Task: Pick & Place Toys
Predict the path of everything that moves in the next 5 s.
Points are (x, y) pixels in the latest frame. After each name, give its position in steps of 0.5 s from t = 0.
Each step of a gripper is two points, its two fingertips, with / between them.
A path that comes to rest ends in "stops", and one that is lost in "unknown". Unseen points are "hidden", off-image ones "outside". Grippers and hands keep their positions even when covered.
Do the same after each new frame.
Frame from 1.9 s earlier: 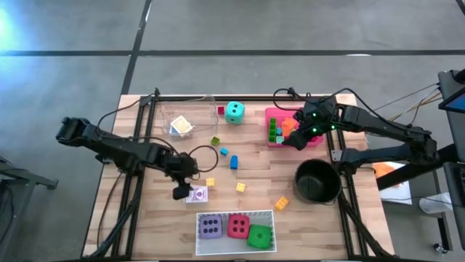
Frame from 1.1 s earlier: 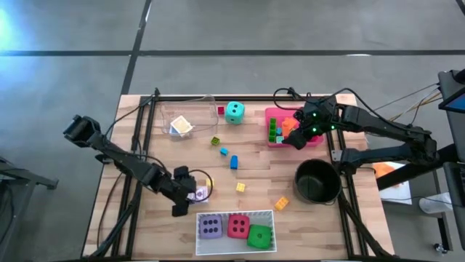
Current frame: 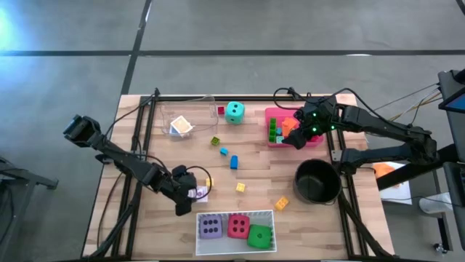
purple-backed card deck: (197, 194) (197, 194) (197, 194) (197, 194) (197, 194) (197, 194) (197, 194) (198, 194) (194, 190) (191, 185) (190, 163)
robot's left gripper: (194, 186)/(196, 201) (191, 184)/(195, 200) (189, 184)/(194, 201) (194, 183)/(194, 202) (196, 185)/(196, 204) (196, 187)/(196, 205) (197, 189)/(196, 202) (197, 190)/(197, 204) (194, 189)/(194, 202) (189, 181)/(190, 194) (187, 163)/(192, 174)

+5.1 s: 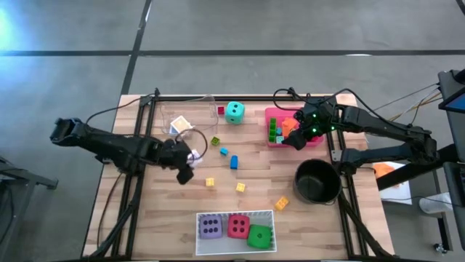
purple-backed card deck: (190, 159) (189, 135) (186, 124) (183, 115) (184, 118) (182, 121) (182, 122) hidden hidden (182, 122) (182, 122)
robot's left gripper: (186, 158)/(193, 169) (183, 134)/(192, 144) (172, 116)/(183, 122) (176, 115)/(186, 121) (177, 116)/(186, 123) (176, 122)/(187, 128) (176, 122)/(187, 129) (172, 122)/(186, 129) (182, 124)/(194, 133) (194, 155)/(200, 170) (196, 157)/(203, 172)
robot's right gripper: (282, 143)/(289, 137) (282, 143)/(289, 137) (282, 143)/(289, 137) (282, 143)/(289, 137) (282, 143)/(289, 137) (282, 143)/(289, 137) (282, 143)/(289, 137) (282, 143)/(289, 137) (282, 143)/(289, 137) (276, 143)/(281, 135) (255, 145)/(265, 138)

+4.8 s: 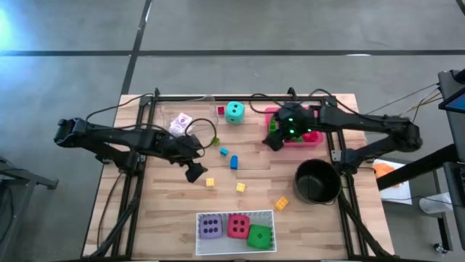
blue block: (234, 162) (234, 162) (234, 162) (234, 162) (234, 162) (234, 162) hidden hidden hidden (302, 122) (300, 124)
robot's left gripper: (200, 156)/(207, 171) (188, 153)/(195, 167) stops
robot's right gripper: (263, 143)/(271, 136) (243, 152)/(255, 145) (232, 159)/(245, 155) (229, 164)/(242, 160) (231, 165)/(240, 161) (235, 164)/(239, 162) (241, 145)/(245, 142) (280, 113)/(285, 111) (295, 121)/(300, 120) (298, 122)/(303, 121) (296, 126)/(301, 125)

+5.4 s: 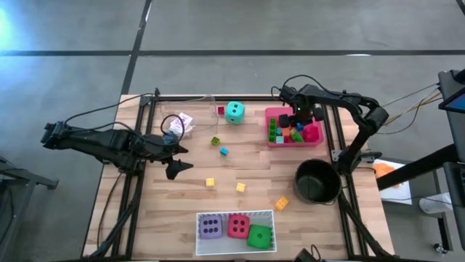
robot's left gripper: (189, 152)/(193, 166) (189, 152)/(193, 166) (189, 152)/(193, 166) (189, 152)/(193, 166) (191, 151)/(196, 164) (192, 151)/(197, 163) (192, 151)/(197, 164) (192, 152)/(197, 165) (193, 152)/(197, 165) (193, 152)/(198, 164) (197, 148)/(204, 160)
robot's right gripper: (296, 128)/(301, 127) (295, 128)/(301, 127) (292, 129)/(304, 126) (293, 125)/(307, 122) (278, 119)/(290, 112) (238, 113)/(249, 105) (232, 120)/(239, 108) (230, 121)/(238, 110) (230, 117)/(240, 109) (227, 121)/(237, 113) (238, 120)/(248, 112)

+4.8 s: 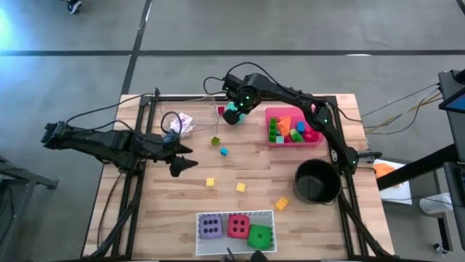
large teal die: (235, 112) (235, 112) (235, 112) (235, 112) (235, 112) (236, 113) hidden hidden (233, 121) stops
robot's left gripper: (193, 152)/(198, 164) (212, 133)/(221, 147) (233, 118)/(240, 133) (231, 110)/(238, 125) (232, 111)/(239, 126) (234, 123)/(240, 138) (239, 124)/(244, 142) (237, 117)/(244, 133) (231, 118)/(238, 133) (233, 122)/(236, 130) (234, 125)/(237, 131)
robot's right gripper: (232, 122)/(242, 114) (250, 117)/(261, 107) (276, 122)/(286, 115) (284, 137)/(293, 129) (280, 141)/(287, 133) stops

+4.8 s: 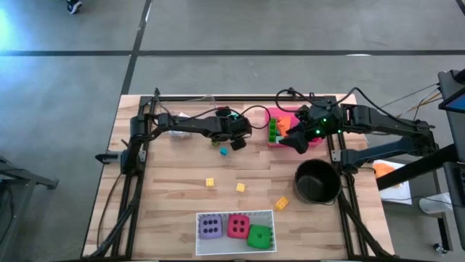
large teal die: (232, 122) (235, 125) (239, 136) (232, 161) (225, 185) (219, 207) (218, 221) (217, 229) stops
robot's left gripper: (234, 125)/(237, 131) (237, 126)/(240, 132) (238, 134)/(240, 139) (230, 134)/(232, 139) (222, 170)/(222, 177) (217, 202)/(216, 210) (217, 218)/(216, 226) (218, 226)/(216, 233) (217, 228)/(216, 235) (218, 227)/(217, 234) (220, 221)/(219, 231)

